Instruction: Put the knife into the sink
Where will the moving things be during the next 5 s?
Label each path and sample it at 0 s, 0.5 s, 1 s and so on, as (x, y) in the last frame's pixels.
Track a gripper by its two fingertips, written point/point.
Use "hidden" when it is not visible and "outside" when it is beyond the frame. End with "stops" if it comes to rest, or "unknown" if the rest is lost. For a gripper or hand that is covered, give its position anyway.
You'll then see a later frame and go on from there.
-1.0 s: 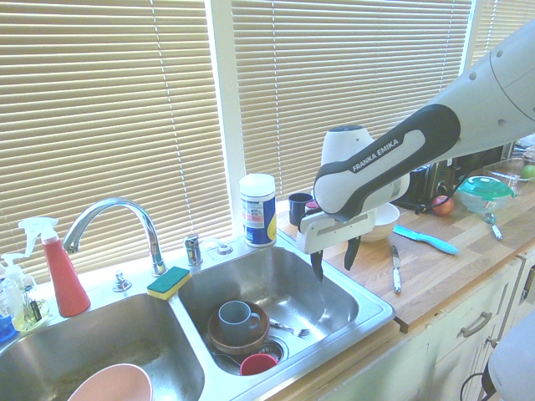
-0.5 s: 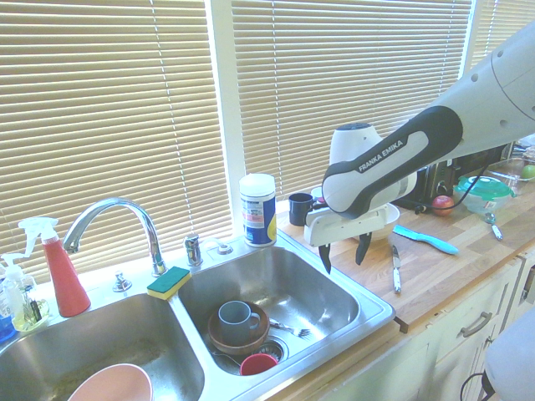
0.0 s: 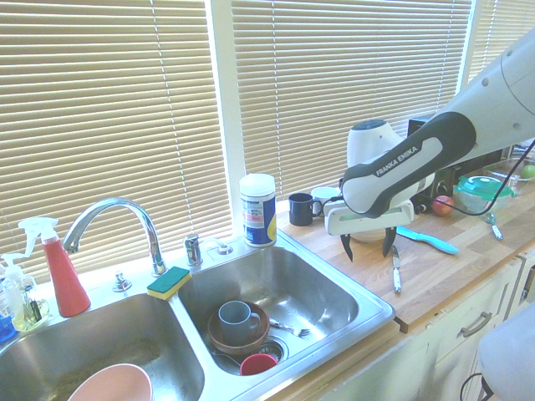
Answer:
silver table knife: (396, 269) (396, 269) (396, 269) (396, 269) (397, 269) (398, 269) (392, 269) (385, 268) (375, 261) (350, 267) (316, 269)
Franka robot gripper: (352, 261)/(385, 256) (369, 271)/(404, 270) (376, 275)/(410, 274) (375, 280)/(408, 280) (377, 281)/(401, 281) (379, 280)/(394, 280) (381, 280)/(392, 279) (384, 280)/(390, 279) (374, 272)/(381, 272) (351, 276)/(358, 275) (317, 277)/(324, 274)

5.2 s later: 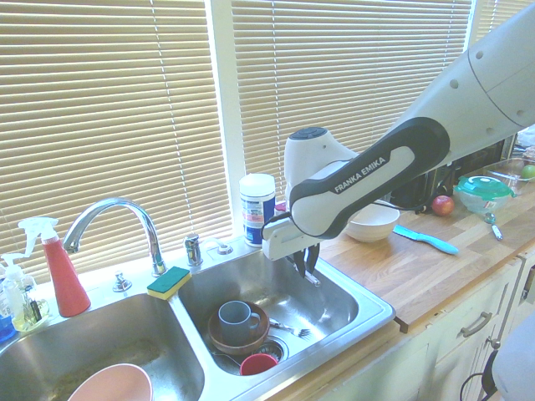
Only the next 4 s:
silver table knife: (302, 270) (298, 283) (293, 297) (291, 313) (287, 323) (287, 328) (288, 332) stops
Franka robot gripper: (303, 277)/(310, 274) (299, 291)/(306, 287) (295, 304)/(303, 301) (294, 322)/(301, 318) (289, 332)/(295, 328) (290, 337)/(296, 334) (290, 341)/(297, 337) (285, 340)/(299, 334) (275, 312)/(299, 302)

